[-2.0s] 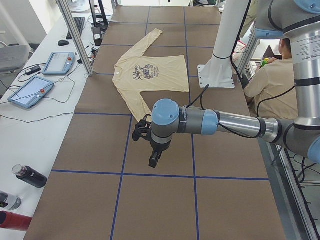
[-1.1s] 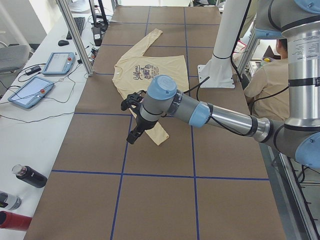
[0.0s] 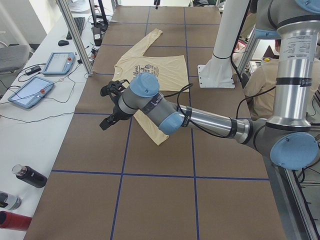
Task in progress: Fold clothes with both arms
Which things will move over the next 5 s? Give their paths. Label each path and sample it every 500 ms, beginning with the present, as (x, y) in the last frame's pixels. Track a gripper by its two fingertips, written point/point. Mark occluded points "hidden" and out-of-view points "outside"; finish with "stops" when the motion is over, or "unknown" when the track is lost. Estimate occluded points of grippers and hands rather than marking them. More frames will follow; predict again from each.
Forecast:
robot's right gripper: (156, 11)/(155, 7) (157, 25)/(156, 21) (157, 31)/(156, 27) (155, 32)/(155, 29) (155, 32)/(154, 30) (155, 31)/(155, 31) (150, 27)/(150, 27) (140, 26)/(140, 26) (135, 42)/(135, 42) (130, 65)/(130, 65) (133, 77)/(134, 77)

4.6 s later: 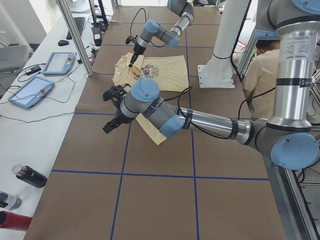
robot's left gripper: (108, 131)/(123, 120) (108, 132)/(123, 121) (108, 132)/(123, 121) (115, 126)/(128, 115) (135, 128)/(145, 116) (145, 135)/(151, 122) (149, 141)/(153, 129) (148, 144)/(151, 133) (152, 144)/(154, 134) (154, 146)/(156, 137) (156, 146)/(158, 138)
robot's right gripper: (130, 67)/(130, 66) (134, 77)/(134, 77) (131, 78)/(133, 74) (125, 63)/(128, 57) (132, 42)/(134, 37) (145, 24)/(144, 19) (157, 15)/(156, 11) (160, 13)/(158, 9) stops

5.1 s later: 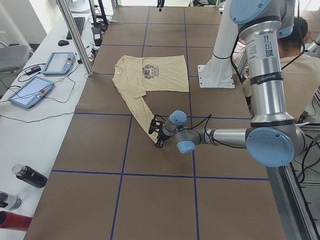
yellow long-sleeved shirt: (149, 83) (149, 83) (148, 82) (148, 81) (148, 79) (148, 77) stops
robot's left gripper: (156, 145)/(158, 138) (157, 143)/(158, 141) (158, 136)/(158, 136) (151, 112)/(151, 112) (142, 81)/(142, 81) (137, 61)/(137, 60) (134, 51)/(134, 51) (133, 54)/(133, 52) (131, 50)/(128, 43) (139, 58)/(138, 48) (149, 71)/(150, 61)
robot's right gripper: (160, 12)/(158, 9) (159, 12)/(157, 9) (159, 12)/(157, 9) (159, 13)/(157, 9) (159, 13)/(157, 9) (159, 13)/(157, 9) (158, 13)/(156, 9) (158, 13)/(156, 9) (157, 13)/(155, 9) (155, 14)/(154, 11) (159, 24)/(158, 21)

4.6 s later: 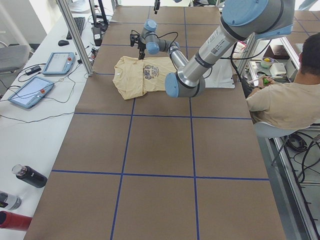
robot's left gripper: (140, 59)/(139, 50) (150, 72)/(151, 61) (163, 83)/(164, 73) (175, 93)/(175, 83) (184, 93)/(184, 85) (187, 93)/(187, 87) (189, 93)/(189, 87) (190, 93)/(190, 88) (190, 93)/(190, 88) (188, 92)/(188, 88) (187, 93)/(187, 89)
robot's right gripper: (155, 15)/(154, 12) (159, 25)/(159, 23) (169, 38)/(169, 35) (173, 43)/(173, 39) stops

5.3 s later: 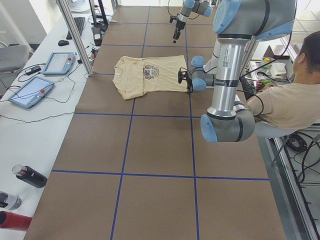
robot's left gripper: (188, 93)/(188, 89) (188, 92)/(188, 88) (187, 90)/(187, 89) (187, 88)/(187, 88) (187, 87)/(187, 86) (187, 86)/(187, 86) (187, 86)/(187, 86) (188, 86)/(188, 86) (188, 86)/(188, 85) (188, 85)/(188, 85) (190, 79)/(190, 79)
robot's right gripper: (174, 44)/(173, 39) (174, 44)/(174, 39) (174, 44)/(174, 40) (177, 50)/(177, 46) (180, 56)/(180, 51) (182, 58)/(182, 55) (181, 59)/(181, 55) (181, 59)/(181, 55) (181, 59)/(181, 55) (181, 57)/(181, 57) (183, 53)/(183, 53)

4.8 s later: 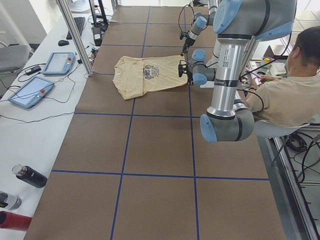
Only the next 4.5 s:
yellow long-sleeved shirt: (148, 74) (157, 74) (162, 74) (159, 76) (155, 77) (153, 77) stops
robot's left gripper: (188, 83)/(188, 83) (196, 69)/(196, 69) (200, 64)/(200, 63) (182, 70)/(182, 69) (164, 70)/(164, 70) (150, 75)/(150, 74) (141, 88)/(141, 88) (139, 92)/(139, 92) (140, 89)/(142, 82) (153, 90)/(155, 80)
robot's right gripper: (181, 56)/(181, 56) (190, 46)/(190, 46) (195, 38)/(195, 38) (178, 43)/(178, 42) (160, 43)/(160, 43) (148, 46)/(148, 46) (141, 54)/(141, 54) (139, 56)/(139, 55) (137, 53)/(139, 49) (139, 50)/(141, 45)

